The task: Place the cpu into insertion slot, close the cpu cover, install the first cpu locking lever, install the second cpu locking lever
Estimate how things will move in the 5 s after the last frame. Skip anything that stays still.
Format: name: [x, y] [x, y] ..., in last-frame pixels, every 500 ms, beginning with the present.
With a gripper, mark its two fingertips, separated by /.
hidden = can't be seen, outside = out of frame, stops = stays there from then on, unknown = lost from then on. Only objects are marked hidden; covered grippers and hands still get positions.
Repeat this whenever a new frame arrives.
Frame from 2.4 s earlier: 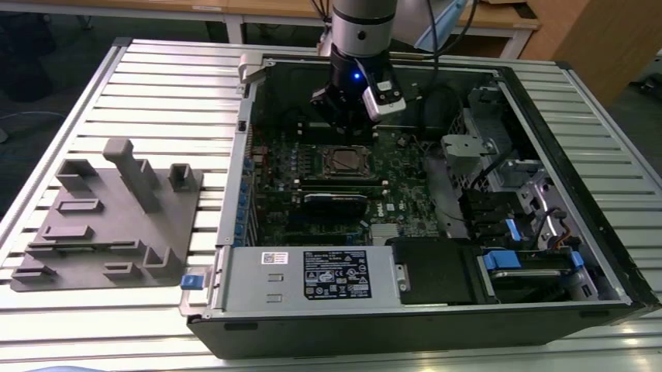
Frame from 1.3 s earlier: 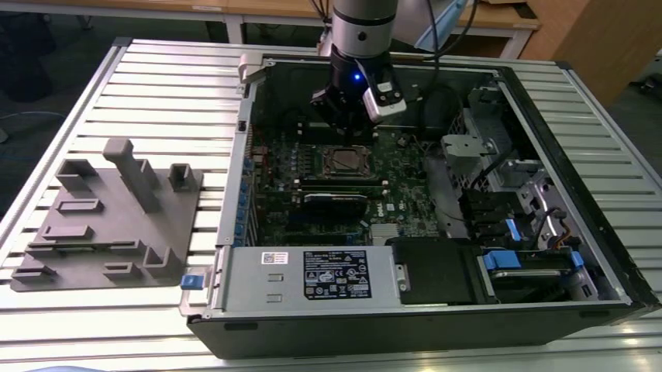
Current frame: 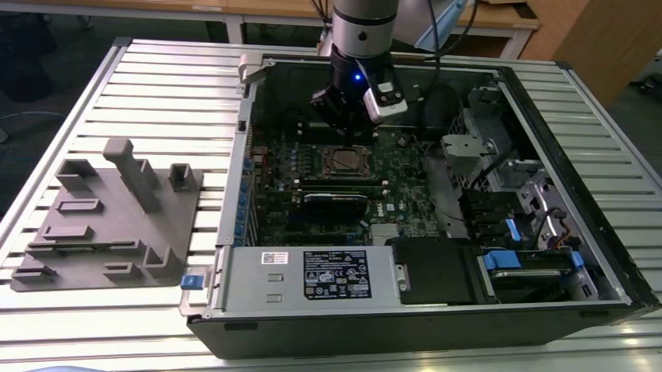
gripper: [349, 144]/[349, 144] [350, 147]/[349, 147] [350, 150]/[350, 150] [350, 154]/[350, 154] [351, 158]/[351, 158] [351, 159]/[351, 159] [349, 160]/[349, 160] [347, 161]/[347, 161] [345, 163]/[345, 163] stops

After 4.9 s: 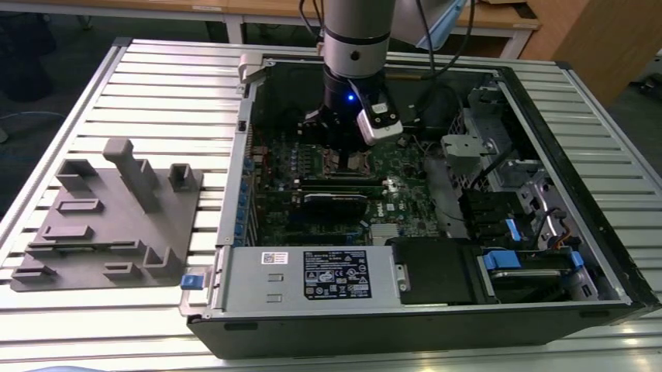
gripper: [344, 165]/[344, 165] [344, 165]/[344, 165] [344, 165]/[344, 165] [342, 166]/[341, 166] [338, 168]/[338, 168] [336, 169]/[335, 169] [334, 170]/[334, 170] stops

